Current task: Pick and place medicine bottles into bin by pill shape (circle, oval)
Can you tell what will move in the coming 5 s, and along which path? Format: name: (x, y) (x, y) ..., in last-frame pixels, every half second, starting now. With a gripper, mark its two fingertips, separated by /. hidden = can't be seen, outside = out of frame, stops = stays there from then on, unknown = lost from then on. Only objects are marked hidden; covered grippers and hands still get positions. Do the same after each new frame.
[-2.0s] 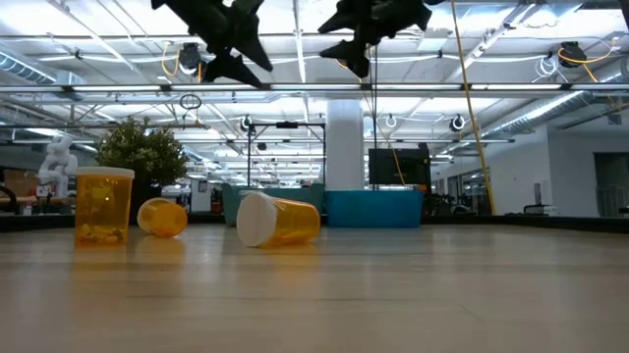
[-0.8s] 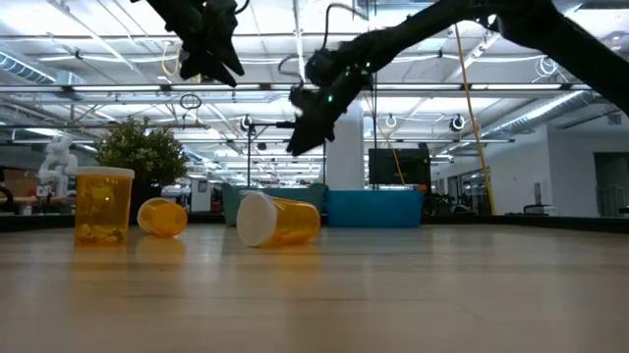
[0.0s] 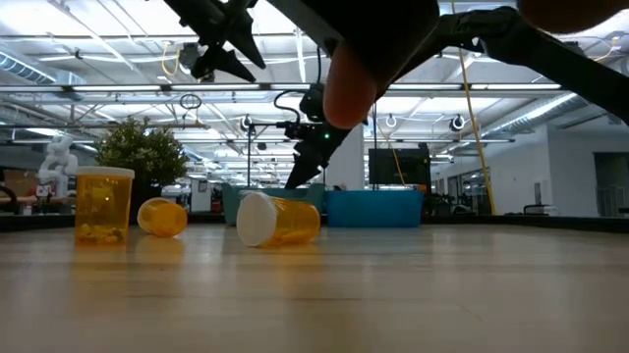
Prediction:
robot's left gripper: (255, 82)/(264, 70) (256, 81)/(265, 70) (257, 103)/(266, 95) (284, 157)/(296, 152) (282, 178)/(307, 172) (269, 187)/(302, 183) (268, 186)/(300, 183) (272, 189)/(308, 184) (265, 197)/(302, 197) (268, 201)/(304, 201) (267, 205)/(304, 203)
robot's right gripper: (290, 189)/(293, 189) (287, 194)/(291, 194) (310, 115)/(314, 119) (347, 60)/(352, 66) (350, 60)/(356, 66) (348, 67)/(353, 74) (341, 61)/(347, 69) (348, 36)/(351, 46) (354, 33)/(356, 43) stops

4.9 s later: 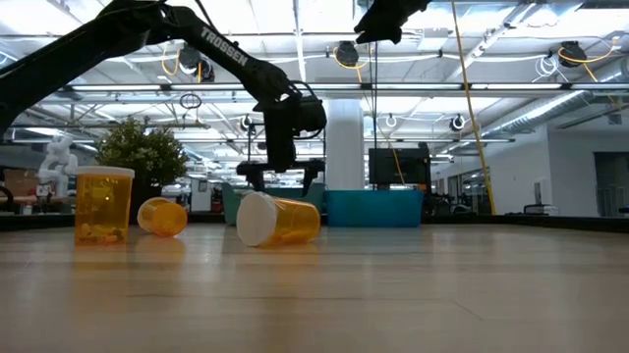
robot's left gripper: (268, 205)/(304, 203) (267, 206)/(304, 204) (272, 206)/(301, 205) (274, 204)/(302, 203) (279, 190)/(305, 188) (268, 199)/(305, 194) (269, 208)/(307, 206) (272, 211)/(309, 209) (273, 211)/(307, 209) (279, 210)/(305, 208) (281, 205)/(305, 203)

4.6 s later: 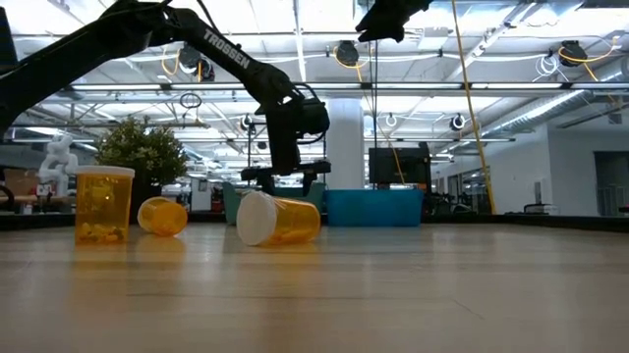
robot's left gripper: (280, 210)/(304, 208) (282, 200)/(306, 196) (299, 159)/(321, 146) (307, 129)/(324, 109) (315, 113)/(325, 97) (295, 140)/(305, 134) (287, 162)/(298, 158) (308, 146)/(324, 132) (316, 96)/(319, 88) (318, 93)/(318, 93) (320, 132)/(320, 131)
robot's right gripper: (355, 31)/(357, 41) (355, 31)/(358, 41) (357, 33)/(359, 43) (363, 39)/(366, 50) (367, 43)/(370, 54) (368, 44)/(371, 55) (364, 35)/(367, 49) (364, 33)/(369, 48) (357, 16)/(363, 35) (369, 8)/(374, 25) (379, 22)/(384, 36)

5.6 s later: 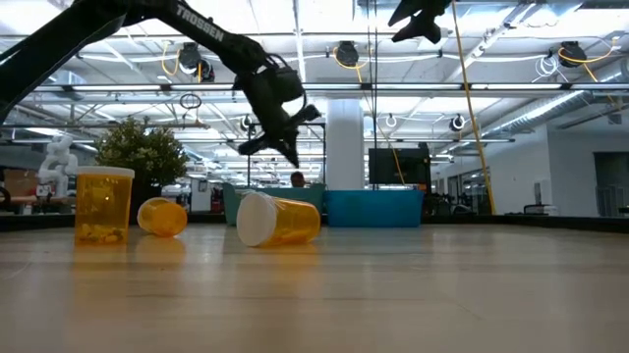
robot's left gripper: (297, 167)/(297, 167) (270, 189)/(273, 189) (275, 190)/(278, 196) (291, 192)/(291, 200) (286, 201)/(285, 208) (283, 205)/(282, 212) (283, 208)/(282, 216) (283, 208)/(283, 214) (280, 209)/(281, 214) (281, 192)/(283, 194) (282, 200)/(295, 203)
robot's right gripper: (387, 26)/(391, 40) (377, 18)/(384, 35) (363, 5)/(371, 23) (358, 6)/(367, 24) (354, 10)/(362, 28) (354, 10)/(362, 28) (354, 10)/(362, 28) (354, 10)/(362, 28) (354, 9)/(362, 27) (350, 17)/(358, 35) (345, 15)/(353, 35)

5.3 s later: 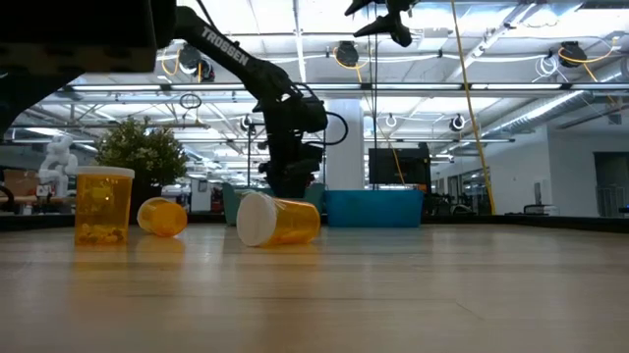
amber pill bottle with white cap: hidden hidden hidden hidden hidden (289, 178) (293, 145) (297, 106) (301, 68) (302, 61) (303, 60)
robot's left gripper: (288, 206)/(299, 209) (294, 208)/(306, 211) (289, 212)/(301, 216) (289, 212)/(300, 216) (287, 213)/(297, 216) (282, 184)/(290, 187) (282, 124)/(292, 118) (288, 79)/(296, 67) (296, 72)/(302, 61) stops
robot's right gripper: (345, 16)/(353, 35) (345, 17)/(353, 36) (345, 17)/(353, 36) (345, 17)/(353, 36) (345, 17)/(353, 36) (344, 29)/(352, 47) (336, 53)/(344, 70) (327, 54)/(336, 78) (324, 35)/(334, 74) (302, 37)/(310, 75) (301, 44)/(307, 70)

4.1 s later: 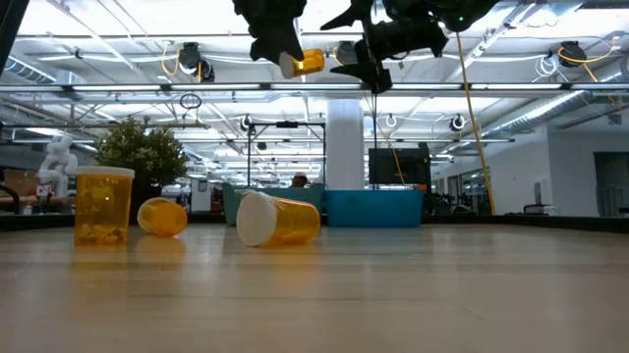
amber pill bottle with white cap: (302, 63) (302, 61) (303, 59) (304, 58) (315, 31) (318, 2) stops
robot's left gripper: (296, 72)/(302, 61) (297, 71)/(302, 60) (296, 72)/(300, 63) (293, 65)/(298, 53) (282, 13)/outside outside (300, 23)/outside (302, 26)/outside (309, 23)/outside (308, 20)/outside (303, 21)/outside
robot's right gripper: (322, 30)/(331, 69) (300, 36)/(308, 74) (301, 46)/(307, 70) (304, 48)/(308, 69) (320, 26)/(318, 47) outside/(319, 10) outside/(318, 11) outside/(318, 15) outside/(318, 16) outside/(317, 17) outside/(318, 30)

